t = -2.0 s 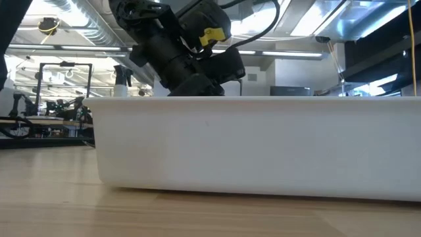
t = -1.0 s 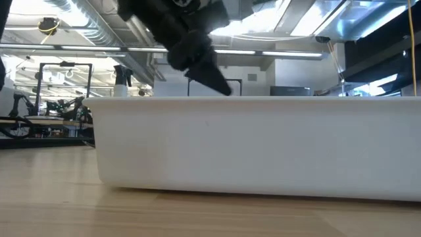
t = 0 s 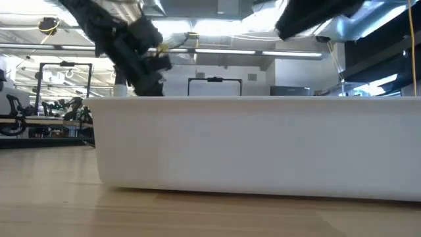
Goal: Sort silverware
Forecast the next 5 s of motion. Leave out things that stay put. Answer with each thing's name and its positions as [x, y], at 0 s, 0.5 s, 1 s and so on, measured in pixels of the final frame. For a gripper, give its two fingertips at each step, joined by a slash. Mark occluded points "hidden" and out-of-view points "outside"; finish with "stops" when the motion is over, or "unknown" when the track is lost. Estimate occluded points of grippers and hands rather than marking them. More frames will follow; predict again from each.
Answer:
translucent purple fork: hidden hidden hidden hidden hidden hidden hidden hidden [187, 88] [186, 62] [182, 28]
robot's left gripper: [169, 114]/[170, 115] [150, 140]/[151, 139] [156, 140]/[157, 140] [154, 154]/[156, 155] [156, 154]/[157, 155] [160, 152]/[160, 152] [164, 141]/[164, 141] [176, 113]/[176, 113] [186, 99]/[186, 99] [207, 65]/[207, 65] [207, 20]/[207, 19]
robot's right gripper: [280, 33]/[282, 40] [252, 10]/[258, 17] [248, 4]/[255, 12] [248, 5]/[255, 12] [248, 5]/[255, 12] [248, 5]/[255, 12] [249, 7]/[256, 13] [248, 5]/[254, 11] [247, 2]/[254, 6] [260, 22]/[267, 22] [227, 48]/[236, 52]

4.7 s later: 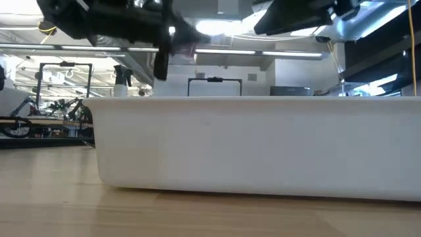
translucent purple fork: [185, 45] [181, 28] [183, 28] [185, 27] [186, 27] [188, 28] [188, 28] [187, 28] [187, 28] [187, 29] [188, 32]
robot's left gripper: [210, 38]/[211, 38] [207, 22]/[207, 22] [200, 25]/[200, 25] [189, 31]/[189, 31] [187, 36]/[187, 36] stops
robot's right gripper: [257, 33]/[265, 35] [196, 36]/[202, 45] [193, 23]/[198, 24] [200, 32]/[208, 31] [191, 20]/[199, 21] [187, 12]/[195, 15] [188, 14]/[196, 17] [181, 6]/[183, 6] [182, 5]/[182, 5] [178, 11]/[178, 11] [187, 21]/[187, 21]

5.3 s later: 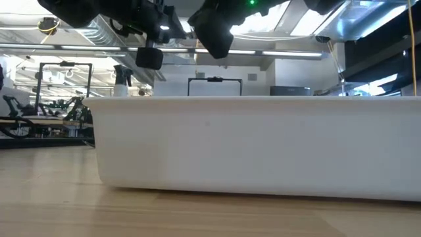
translucent purple fork: [190, 34] [194, 34] [198, 35] [199, 37] [200, 39] [201, 41] [202, 40] [205, 39] [206, 38] [209, 37] [211, 36]
robot's left gripper: [187, 36]/[187, 35] [188, 35]/[188, 35] [188, 35]/[188, 34] [188, 35]/[188, 35] [188, 35]/[188, 35] [188, 37]/[188, 37] [189, 36]/[189, 36] [190, 35]/[190, 35] [192, 34]/[192, 34] [196, 33]/[196, 33] [201, 30]/[201, 30]
robot's right gripper: [192, 23]/[192, 23] [206, 32]/[206, 32] [212, 20]/[212, 20] outside [238, 46]/[240, 54] [199, 11]/[206, 40] [203, 19]/[208, 39] [209, 31]/[210, 34] [210, 34]/[210, 34] stops

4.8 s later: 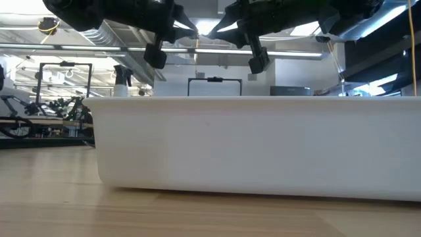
robot's right gripper: [211, 34]/[211, 34] [212, 34]/[212, 34] [212, 35]/[212, 35] [212, 35]/[212, 36] [210, 35]/[212, 41] [205, 27]/[210, 42] [203, 16]/[210, 41] [205, 24]/[210, 43] [207, 28]/[210, 38] [209, 34]/[210, 34] [209, 33]/[209, 34]

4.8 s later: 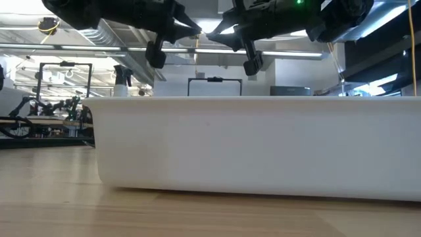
translucent purple fork: [217, 34] [218, 32] [242, 36] [281, 55] [319, 74] [341, 84] [338, 81] [335, 78] [341, 81] [346, 84] hidden
robot's left gripper: [203, 32]/[203, 32] [202, 39]/[206, 30] [205, 51]/[210, 40] [194, 28]/[197, 16] [168, 33]/[164, 27] [168, 35]/[164, 29] [169, 34]/[164, 29] [169, 37]/[165, 31] [165, 49]/[161, 44] stops
robot's right gripper: [209, 34]/[209, 34] [210, 33]/[210, 33] [229, 37]/[229, 37] [258, 40]/[258, 40] [307, 62]/[307, 62] [313, 97]/[313, 97] [311, 69]/[311, 70] [309, 95]/[309, 95] [314, 110]/[314, 110] [303, 108]/[312, 117] [301, 103]/[325, 126]

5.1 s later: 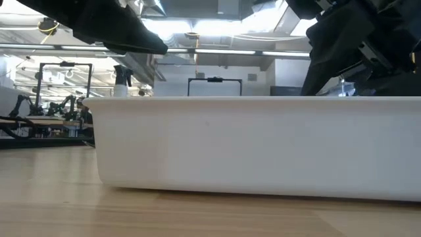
white plastic bin: [255, 147] [255, 147] [259, 147] [271, 146] stops
robot's left gripper: [166, 48]/[161, 44] [168, 51]/[165, 47] [168, 51]/[165, 47] [168, 51]/[165, 47] [169, 52]/[165, 47] [174, 65]/[174, 61] [152, 104]/[156, 104] [150, 114]/[153, 116] [149, 121]/[152, 123] stops
robot's right gripper: [305, 103]/[331, 128] [301, 108]/[328, 132] [297, 121]/[324, 142] [323, 124]/[348, 138] [310, 58]/[327, 66] [250, 30]/[264, 31] [224, 111]/[234, 113] [220, 138]/[228, 135] [228, 141]/[236, 139] [226, 149]/[235, 148] [226, 147]/[227, 147]

